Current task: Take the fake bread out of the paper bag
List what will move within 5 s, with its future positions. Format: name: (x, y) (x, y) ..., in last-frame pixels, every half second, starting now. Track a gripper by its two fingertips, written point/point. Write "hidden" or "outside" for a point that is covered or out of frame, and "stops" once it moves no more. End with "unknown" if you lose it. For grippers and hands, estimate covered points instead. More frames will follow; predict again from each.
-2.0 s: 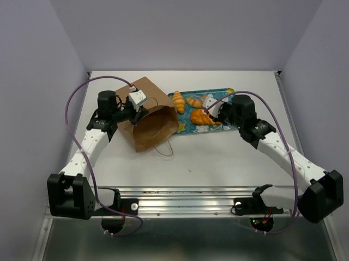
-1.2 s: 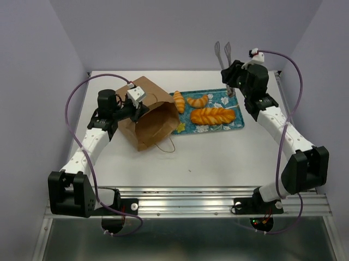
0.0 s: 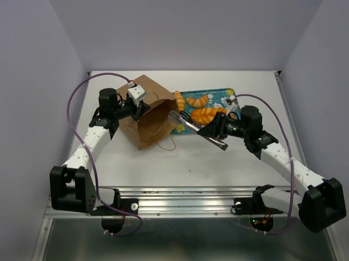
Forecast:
brown paper bag: (148, 111) (148, 111) (148, 110) (146, 109) (143, 111) (142, 114) (147, 110) (148, 108) (144, 105) (142, 102) (137, 97)
metal tongs: (197, 129) (178, 127) (157, 121) (151, 118) (147, 117) (146, 118) (154, 125) (169, 123) (188, 116) (215, 104) (226, 73)
round bread roll: hidden hidden hidden hidden hidden hidden hidden (151, 114) (168, 105) (203, 91) (220, 56)
robot's left gripper: (150, 107)/(150, 107) (151, 104)/(151, 104) (151, 102)/(151, 102) (152, 102)/(152, 102) (154, 106)/(154, 106) (154, 107)/(154, 107) (153, 106)/(153, 106) (152, 103)/(152, 103) (146, 97)/(146, 97) (139, 90)/(139, 90) (132, 81)/(132, 81)
robot's right gripper: (196, 133)/(201, 133) (173, 128)/(179, 129) (155, 124)/(162, 126) (151, 120)/(158, 123) (146, 124)/(152, 126) (144, 124)/(147, 125) (152, 127)/(155, 127) (164, 124)/(167, 125) (182, 122)/(185, 121) (213, 106)/(216, 106) (226, 76)/(229, 74)

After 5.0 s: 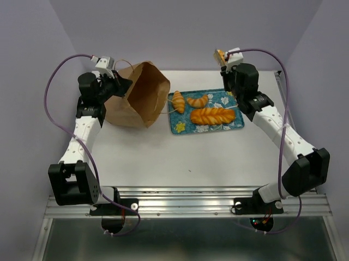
brown paper bag: (137, 97) (137, 97) (141, 103) (144, 106) (144, 107) (143, 106) (143, 105) (143, 104) (142, 103) (142, 101) (152, 90)
metal tongs: (226, 73) (222, 94) (224, 100) (226, 104) (226, 105) (225, 102) (225, 92) (238, 81) (259, 83) (257, 98) (257, 105)
round bread roll: (220, 56) (219, 82) (220, 89) (223, 93) (223, 95) stops
robot's left gripper: (132, 81)/(132, 81) (129, 81)/(129, 81) (135, 90)/(135, 90) (141, 92)/(141, 92) (142, 93)/(142, 93) (142, 92)/(142, 92) (142, 91)/(142, 91) (141, 90)/(141, 90) (139, 88)/(139, 88) (136, 85)/(136, 85) (136, 75)/(136, 75)
robot's right gripper: (226, 76)/(229, 74) (228, 94)/(229, 91) (228, 104)/(229, 101) (231, 106)/(232, 103) (229, 110)/(231, 105) (228, 109)/(231, 102) (225, 100)/(229, 94) (238, 71)/(244, 68) (256, 88)/(263, 88) (252, 102)/(262, 103) (251, 99)/(267, 102)

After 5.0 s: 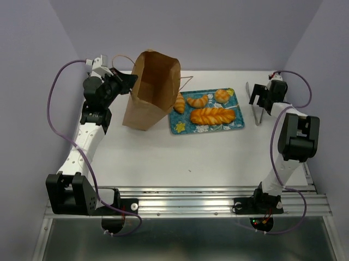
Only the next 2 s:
brown paper bag: (152, 90) (146, 90) (134, 92) stops
robot's left gripper: (136, 75)/(136, 75) (133, 72)/(133, 72) (114, 79)/(114, 79) (107, 89)/(115, 78) (89, 75)/(103, 66)
robot's right gripper: (251, 99)/(267, 102) (254, 93)/(270, 97) (255, 91)/(272, 96) (257, 89)/(273, 94) (264, 85)/(281, 93)

